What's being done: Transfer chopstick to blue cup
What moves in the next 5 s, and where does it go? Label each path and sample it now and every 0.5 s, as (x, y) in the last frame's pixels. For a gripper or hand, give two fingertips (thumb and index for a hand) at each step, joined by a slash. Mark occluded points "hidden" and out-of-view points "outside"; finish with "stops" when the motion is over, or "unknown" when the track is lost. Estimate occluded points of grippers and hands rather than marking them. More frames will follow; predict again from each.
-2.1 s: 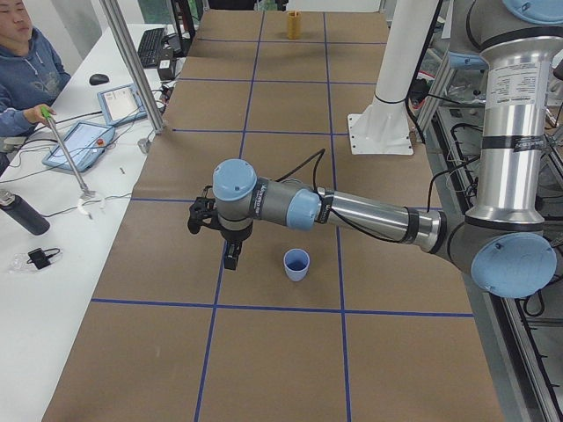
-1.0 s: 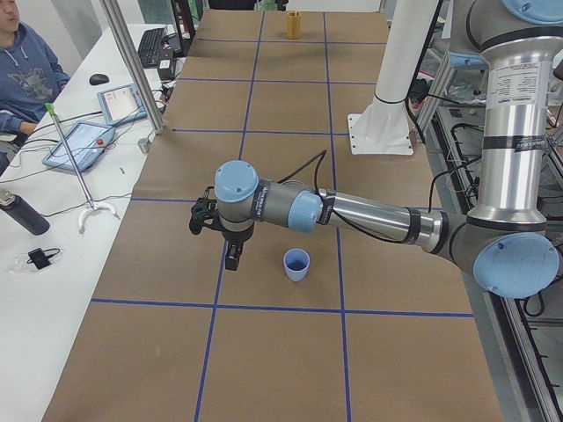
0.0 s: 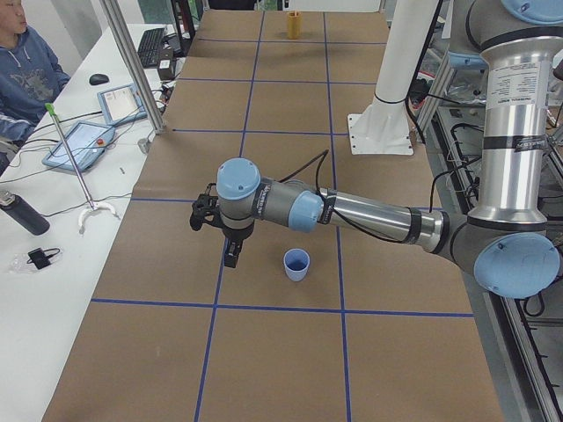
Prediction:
blue cup: (296, 265) (296, 265) (296, 265) (296, 265) (296, 265) (296, 265) (296, 265) hidden hidden hidden (248, 112)
robot's left gripper: (233, 262)/(242, 233) (244, 267)/(251, 239) (273, 285)/(278, 256) (288, 285)/(290, 257) (292, 286)/(294, 259) (294, 288)/(296, 263) (293, 283)/(294, 270) (284, 252)/(284, 251) (252, 178)/(252, 177) (253, 124)/(253, 123) (252, 113)/(251, 113)
robot's right gripper: (289, 6)/outside (289, 5)/(284, 0) (288, 7)/(281, 2) (288, 8)/(281, 3) (289, 10)/(282, 5) (289, 11)/(282, 7) (289, 12)/(282, 7) (288, 12)/(281, 8) stops

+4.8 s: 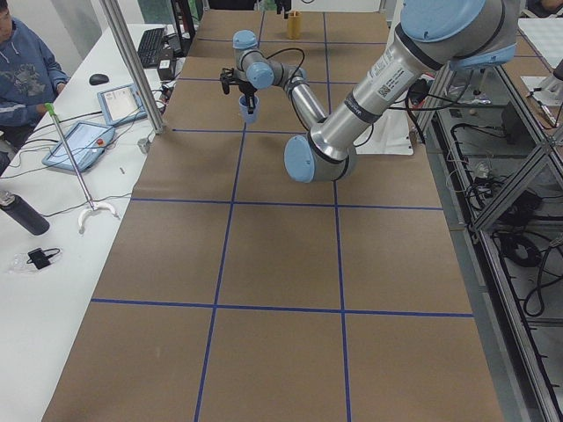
blue cup: (249, 109) (247, 115) (248, 117) stops
hand on the left: (45, 105)/(46, 110) (45, 106)/(45, 112) (45, 106)/(45, 113) (45, 107)/(45, 113) (45, 107)/(45, 113) (45, 107)/(45, 113) (45, 107)/(45, 112) (44, 100)/(47, 104) (44, 93)/(50, 98) stops
hand on the right: (58, 90)/(59, 95) (49, 94)/(50, 101) (50, 95)/(50, 102) (49, 95)/(50, 102) (49, 95)/(50, 102) (48, 95)/(49, 102) (50, 93)/(52, 100) (51, 93)/(52, 100) (50, 92)/(51, 100) stops
robot's left gripper: (251, 114)/(251, 113) (250, 118)/(250, 117) (250, 122)/(250, 121) (251, 122)/(251, 120) (252, 119)/(250, 107) (253, 112)/(251, 97) (254, 118)/(252, 102) (254, 121)/(252, 105) (254, 124)/(253, 108) stops
robot's right gripper: (288, 16)/(282, 12) (288, 17)/(281, 13) (288, 19)/(282, 15) (288, 20)/(282, 15) (288, 19)/(281, 14) (288, 7)/(284, 1) outside outside outside outside outside

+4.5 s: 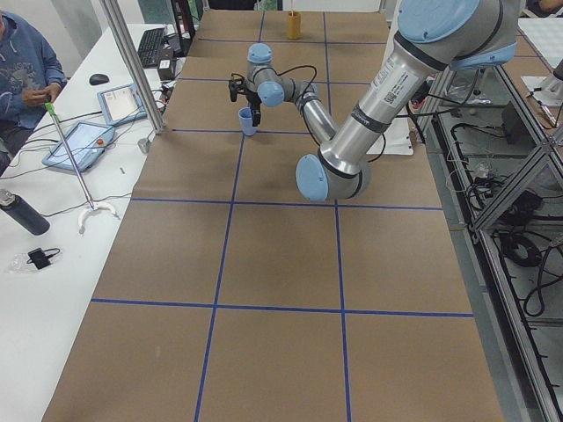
pink chopstick: (293, 16) (293, 15) (293, 14) (293, 13) (293, 12) (292, 9) (292, 7) (290, 3) (289, 2) (287, 2) (282, 2)

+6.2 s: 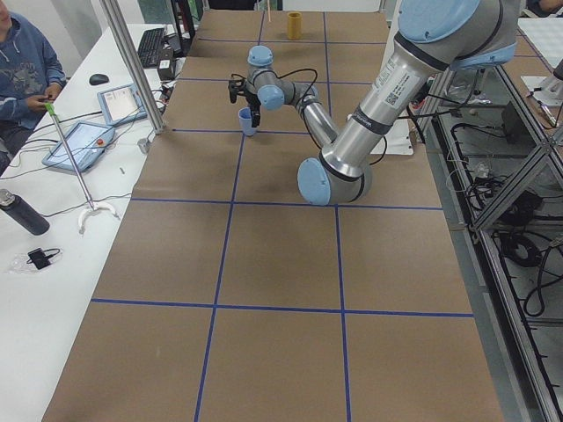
pink chopstick: (268, 4) (263, 30) (258, 54) (253, 76) (249, 90) (247, 99) (245, 106) stops
robot's left gripper: (254, 127)/(252, 110) (246, 144)/(247, 125) (247, 176)/(251, 156) (247, 181)/(252, 161) (247, 181)/(252, 161) (247, 181)/(252, 161) (247, 181)/(251, 161) (247, 183)/(251, 162) (244, 200)/(251, 179) (243, 202)/(251, 180) (244, 206)/(252, 184)
robot's right gripper: outside outside (254, 39)/(254, 38) (249, 63)/(250, 63) (249, 66)/(250, 65) (249, 73)/(251, 73) (245, 80)/(248, 79) (245, 55)/(255, 54) (262, 31)/(267, 27) (278, 25)/(278, 18) (281, 26)/(281, 18)

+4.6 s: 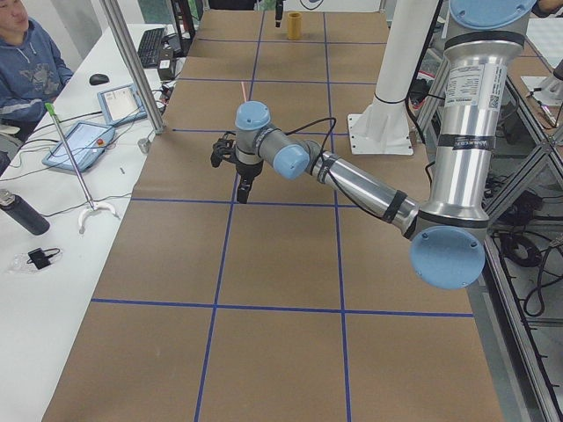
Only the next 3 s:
robot's left gripper: (243, 202)/(251, 180) (245, 212)/(254, 190) (259, 241)/(269, 217) (263, 243)/(272, 218) stops

